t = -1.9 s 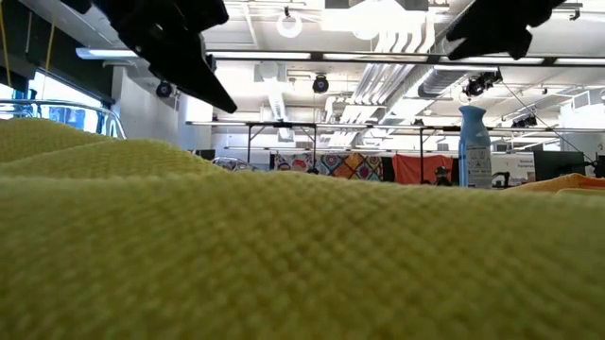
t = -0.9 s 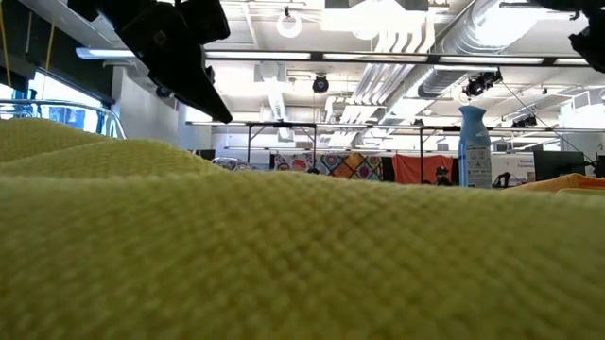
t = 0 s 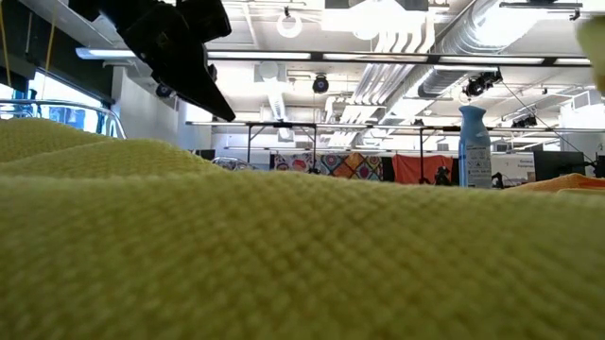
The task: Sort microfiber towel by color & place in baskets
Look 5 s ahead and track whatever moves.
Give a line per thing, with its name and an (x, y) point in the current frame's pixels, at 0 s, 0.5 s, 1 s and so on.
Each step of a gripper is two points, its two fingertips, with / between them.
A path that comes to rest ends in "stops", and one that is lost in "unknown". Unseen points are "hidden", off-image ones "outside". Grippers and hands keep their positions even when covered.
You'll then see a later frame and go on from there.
yellow microfiber towel: (601, 52) (512, 80) (409, 90) (332, 77) (308, 72) (262, 71) (239, 98) (222, 131) (208, 158) hidden hidden
robot's left gripper: (235, 109)/(233, 106) (264, 77)/(264, 67) (293, 8)/outside outside (330, 6)/outside (285, 11)/(285, 11) (247, 36)/(247, 36) (228, 96)/(228, 96) (211, 159)/(211, 159) (190, 188)/(191, 188) (189, 188)/(197, 187)
robot's right gripper: outside outside outside outside outside (351, 26)/(354, 33) (377, 91)/(382, 93) (388, 139)/(392, 143) stops

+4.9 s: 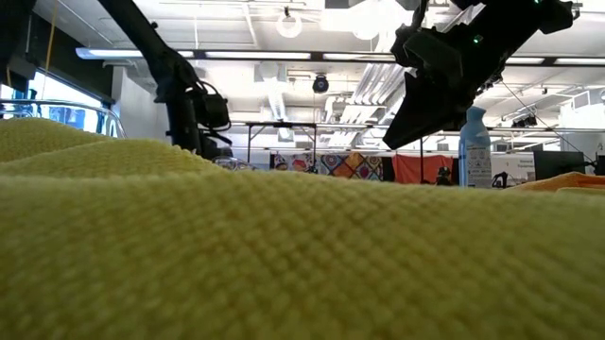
yellow microfiber towel: hidden (195, 151) (189, 162) hidden (191, 148) (190, 148) (189, 153) (189, 172) hidden (194, 155) (194, 148)
robot's left gripper: (190, 193)/(196, 192) (193, 149)/(202, 146) (175, 151)/(184, 150) (173, 199)/(181, 199) (178, 150)/(186, 149) (175, 117)/(182, 117) (169, 148)/(177, 147) (177, 176)/(185, 174) (174, 189)/(185, 186) (178, 141)/(190, 136) (180, 134)/(192, 128)

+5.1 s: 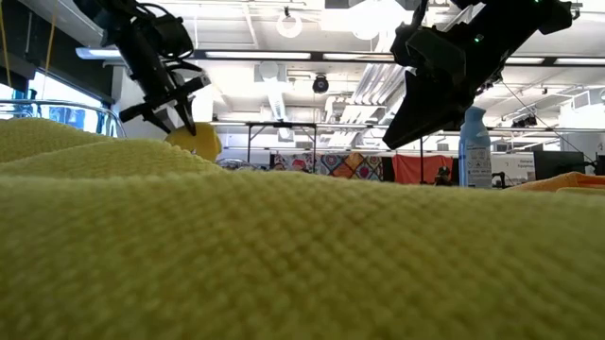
robot's left gripper: (178, 134)/(190, 129) (174, 136)/(193, 128) (169, 170)/(190, 166) (171, 198)/(193, 196) (182, 136)/(201, 130) (200, 107)/(210, 95) (177, 82)/(177, 57) (91, 18)/outside outside outside outside
robot's right gripper: (387, 143)/(390, 147) (387, 143)/(390, 147) (387, 143)/(390, 147) (385, 144)/(389, 147) (385, 144)/(389, 147) (385, 144)/(389, 147) (385, 144)/(389, 148) (395, 153)/(399, 156) stops

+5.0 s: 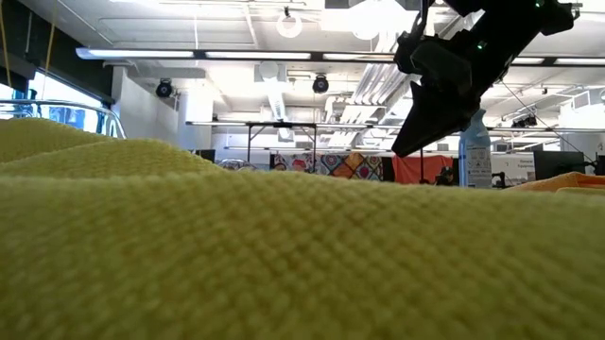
orange microfiber towel: hidden hidden hidden hidden hidden (150, 41) (116, 80) (71, 123) (118, 113) (93, 151) hidden
robot's left gripper: outside outside outside outside outside outside outside (73, 90)/(73, 90) (156, 74)/(156, 74) (93, 158)/(93, 158) (101, 185)/(104, 184)

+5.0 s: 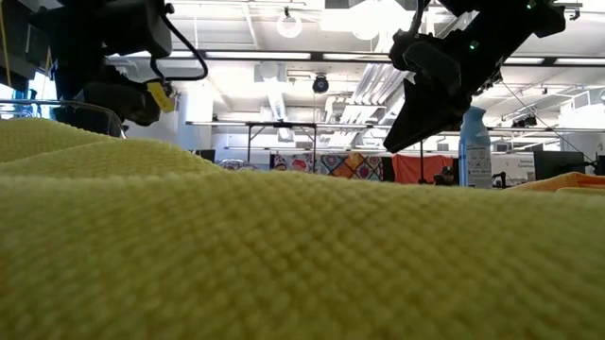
yellow microfiber towel: hidden hidden hidden hidden hidden hidden hidden hidden (280, 170) (272, 116) (225, 65)
robot's left gripper: (101, 185)/(104, 184) (98, 158)/(106, 155) (96, 120)/(101, 116) (111, 110)/(112, 105) (169, 66)/(162, 58) (142, 106)/(131, 106) (142, 43)/(122, 33) (154, 42)/(141, 31) (134, 88)/(121, 81) stops
robot's right gripper: (387, 148)/(390, 150) (387, 148)/(390, 150) (386, 147)/(389, 149) (384, 145)/(388, 147) (376, 137)/(381, 140) (335, 101)/(341, 106) (309, 154)/(311, 152) (307, 184)/(307, 183) (319, 159)/(319, 159) (278, 49)/(278, 49) (242, 16)/(242, 16)

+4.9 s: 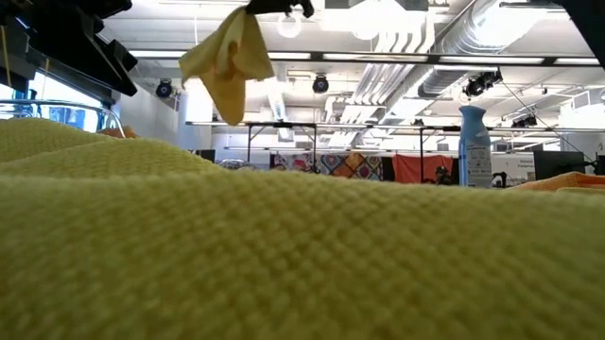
yellow microfiber towel: (229, 60) (210, 82) (208, 127) (211, 159) (214, 160) (215, 159) (215, 163) (214, 166) (214, 168) hidden (211, 172)
robot's left gripper: (133, 85)/(121, 77) (135, 85)/(122, 77) (138, 86)/(127, 79) (138, 86)/(127, 79) (142, 80)/(132, 72) (156, 59)/(147, 48) (195, 58)/(201, 51) (216, 110)/(227, 107) (205, 170)/(216, 169) (203, 189)/(214, 187) (199, 136)/(209, 133)
robot's right gripper: (246, 9)/(246, 9) (223, 33)/(223, 33) (211, 90)/(211, 90) (215, 152)/(216, 152) (231, 136)/(243, 140) (285, 148)/(293, 151) (365, 132)/(371, 138) (376, 122)/(380, 129) (377, 123)/(381, 130) stops

